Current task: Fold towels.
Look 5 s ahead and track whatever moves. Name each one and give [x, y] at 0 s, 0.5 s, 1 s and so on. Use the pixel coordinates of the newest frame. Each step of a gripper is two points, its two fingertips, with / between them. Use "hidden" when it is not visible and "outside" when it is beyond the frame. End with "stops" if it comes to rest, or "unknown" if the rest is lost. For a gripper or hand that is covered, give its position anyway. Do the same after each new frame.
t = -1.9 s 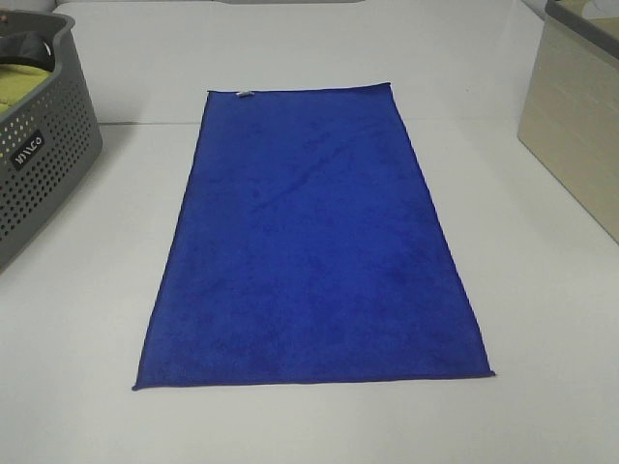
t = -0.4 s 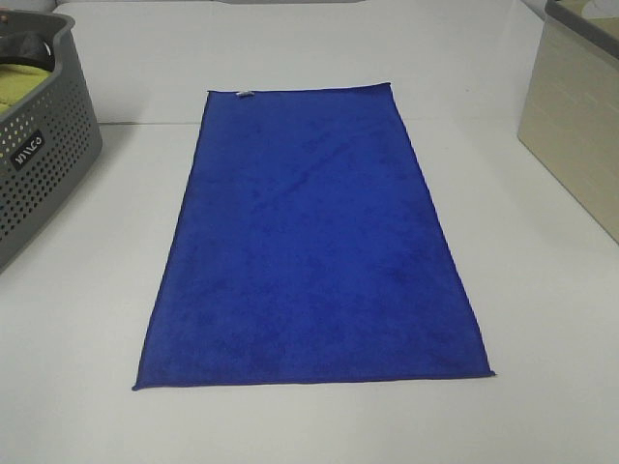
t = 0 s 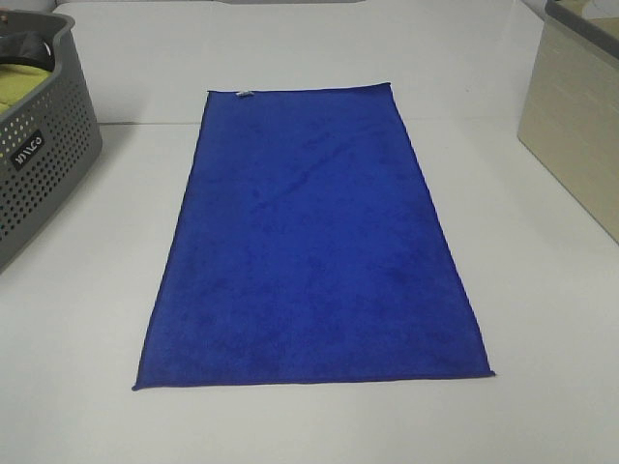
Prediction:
left gripper: outside outside outside outside outside outside [79, 258]/[24, 298] [120, 281]/[72, 318] [162, 302]/[120, 337] [207, 315]/[163, 348] [200, 330]/[176, 351]
right gripper: outside outside outside outside outside outside [568, 294]/[617, 323] [526, 292]/[575, 320] [488, 293]/[535, 320] [469, 307]/[509, 340] [459, 320]/[481, 340]

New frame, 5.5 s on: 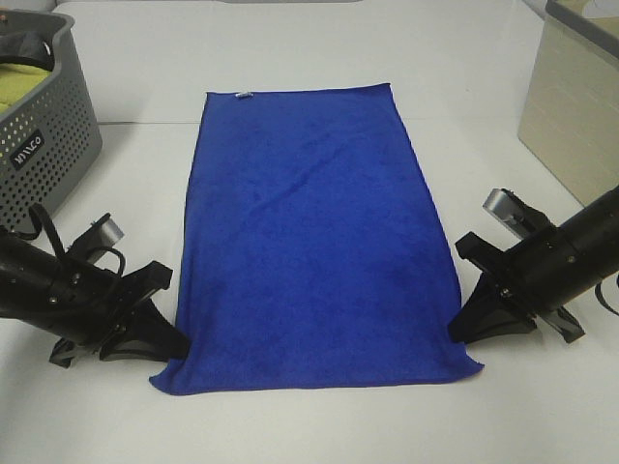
blue towel: [311, 248] [310, 285] [307, 290] [307, 233] [307, 190] [306, 178] [307, 170] [310, 168] [309, 171] stops
left gripper: [190, 344]/[185, 353] [156, 392]/[151, 404] [146, 384]/[140, 397] [177, 239]/[172, 248] [203, 123]/[200, 130] [214, 106]/[211, 112] [223, 94]/[220, 100] [229, 99]/[224, 104] [229, 98]/[220, 106] [240, 94]/[219, 101] [225, 140]/[187, 158]
right gripper: [450, 331]/[454, 338] [472, 380]/[477, 392] [478, 360]/[484, 372] [454, 212]/[458, 222] [429, 112]/[433, 119] [411, 104]/[415, 111] [400, 98]/[403, 105] [403, 98]/[407, 105] [398, 105]/[411, 111] [383, 112]/[417, 122] [392, 128]/[432, 141]

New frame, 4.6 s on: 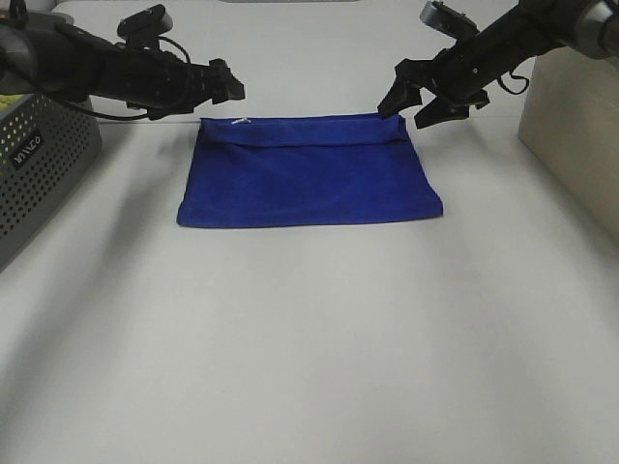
blue towel: [309, 173] [309, 173] [309, 173] [309, 173] [311, 176] [311, 203] [314, 218] [312, 203] [305, 190] stops
left gripper: [243, 94]/[220, 100] [220, 152]/[179, 173] [221, 178]/[171, 202] [245, 187]/[187, 203] [218, 215]/[213, 218] [199, 241]/[194, 244] [196, 239]/[190, 243] [203, 184]/[198, 188] [208, 161]/[203, 165] [212, 165]/[205, 170] [213, 171]/[201, 176]
right gripper: [380, 113]/[418, 124] [395, 131]/[436, 145] [406, 160]/[447, 171] [397, 190]/[435, 196] [419, 202]/[424, 205] [441, 228]/[446, 232] [450, 240]/[456, 244] [441, 191]/[446, 195] [420, 164]/[424, 168] [412, 175]/[420, 181] [408, 169]/[432, 180]

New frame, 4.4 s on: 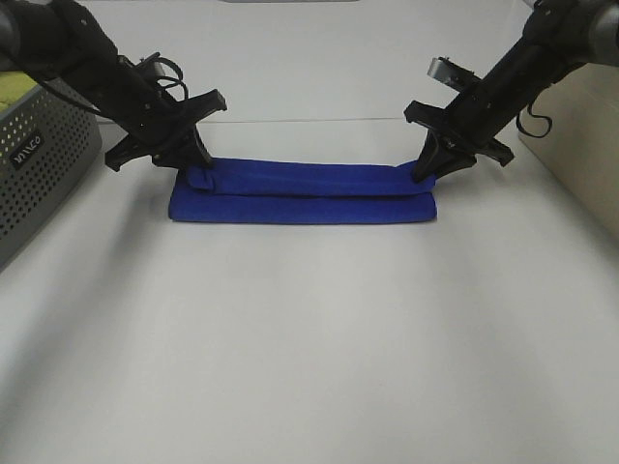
blue towel: [304, 192] [304, 193] [304, 195] [296, 192] [275, 181] [264, 175] [290, 187] [300, 188] stops
left gripper: [212, 163]/[206, 168] [213, 170]/[202, 175] [213, 176]/[197, 181] [213, 167]/[194, 171] [210, 126]/[194, 127] [228, 97]/[214, 96] [305, 135]/[290, 137] [349, 128]/[322, 149] [323, 92]/[289, 118] [298, 82]/[264, 109] [273, 77]/[239, 103]
right gripper: [413, 176]/[418, 181] [409, 170]/[430, 180] [405, 164]/[442, 180] [402, 161]/[450, 180] [402, 162]/[450, 180] [402, 162]/[450, 180] [402, 162]/[450, 180] [401, 161]/[449, 179] [373, 115]/[413, 146] [351, 120]/[387, 154] [329, 134]/[363, 169]

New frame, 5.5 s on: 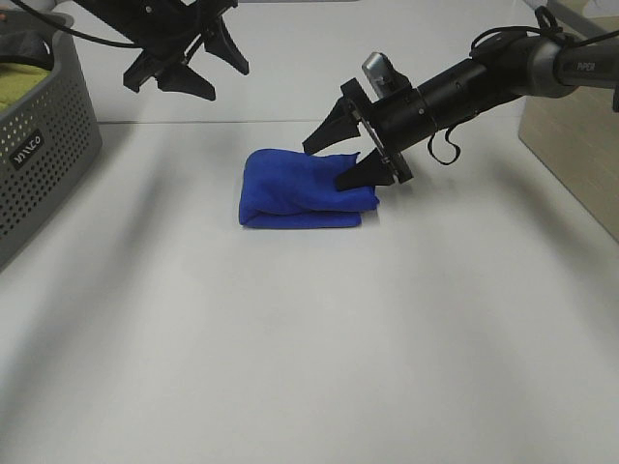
left gripper: [247, 72]/[214, 98] [205, 22]/[165, 37] outside outside outside outside outside outside outside outside outside
right gripper: [307, 149]/[338, 186] [352, 105]/[396, 128] outside outside outside outside outside outside outside outside outside

